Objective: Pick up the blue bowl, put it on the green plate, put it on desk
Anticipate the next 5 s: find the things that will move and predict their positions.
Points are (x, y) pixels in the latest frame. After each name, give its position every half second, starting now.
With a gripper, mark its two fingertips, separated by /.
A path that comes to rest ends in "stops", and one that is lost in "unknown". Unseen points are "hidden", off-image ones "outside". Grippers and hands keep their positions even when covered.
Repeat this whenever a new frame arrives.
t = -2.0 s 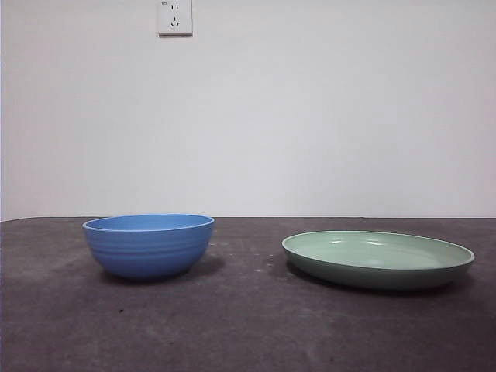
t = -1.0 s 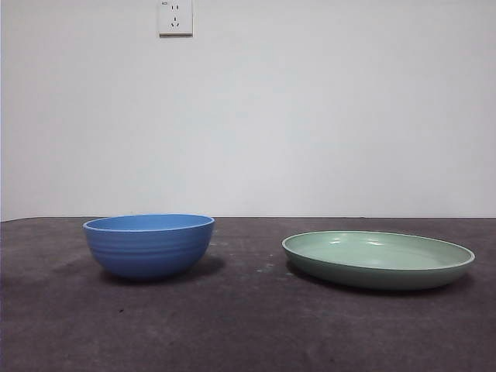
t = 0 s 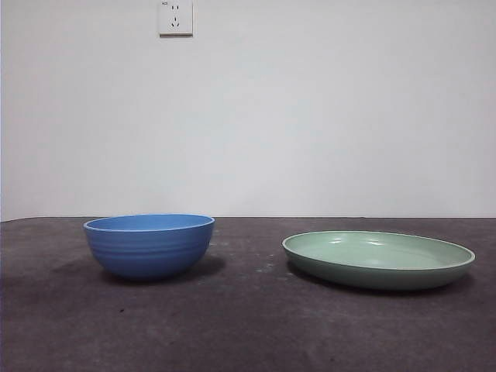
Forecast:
blue bowl: (148, 246) (148, 246) (148, 246) (148, 246) (148, 246) (148, 246) (154, 246) (179, 212) (285, 176) (358, 197) (373, 237)
left gripper: outside outside outside (37, 90)/(93, 51) (72, 158)/(128, 140) (81, 233)/(132, 221) (101, 231)/(112, 229) (126, 198)/(134, 194) (228, 172)/(236, 168) (298, 193)/(307, 188) (305, 227)/(324, 218)

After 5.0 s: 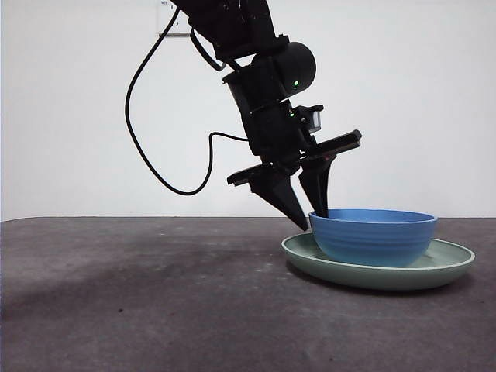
blue bowl: (374, 239) (374, 239) (374, 239) (374, 239) (374, 239) (374, 239) (374, 239) (374, 239) (374, 239) (374, 239) (356, 191)
green plate: (378, 260) (378, 260) (378, 260) (378, 260) (378, 260) (378, 260) (378, 260) (378, 260) (378, 260) (378, 260) (361, 212)
left gripper: (305, 229)/(325, 219) (301, 192)/(332, 184) outside (134, 16)/(153, 0) (142, 69)/(163, 41) (146, 96)/(168, 61) stops
right gripper: outside outside outside outside outside outside (482, 121)/(494, 134) (448, 196)/(491, 209) (440, 242)/(476, 253) (445, 256)/(458, 258) (428, 206)/(437, 208)

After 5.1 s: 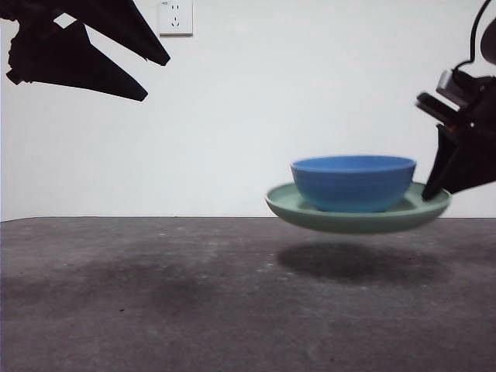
blue bowl: (353, 184) (270, 163) (232, 208) (234, 231) (240, 238) stops
green plate: (358, 205) (270, 186) (233, 234) (236, 256) (241, 261) stops
left gripper: (145, 97)/(167, 62) (145, 97)/(167, 62) (144, 98)/(167, 63) (144, 98)/(167, 63) (143, 100)/(165, 64) (140, 103)/(163, 67) (139, 103)/(163, 67) (141, 101)/(161, 69) (147, 90)/(153, 81) (139, 80)/(145, 71) (96, 26)/(101, 17)
right gripper: (425, 198)/(434, 201) (344, 182)/(352, 184) (312, 222)/(320, 224) (314, 244)/(323, 246) (323, 210)/(340, 217) (331, 141)/(361, 155) (364, 25)/(395, 56) (362, 20)/(389, 49) (380, 36)/(388, 44) stops

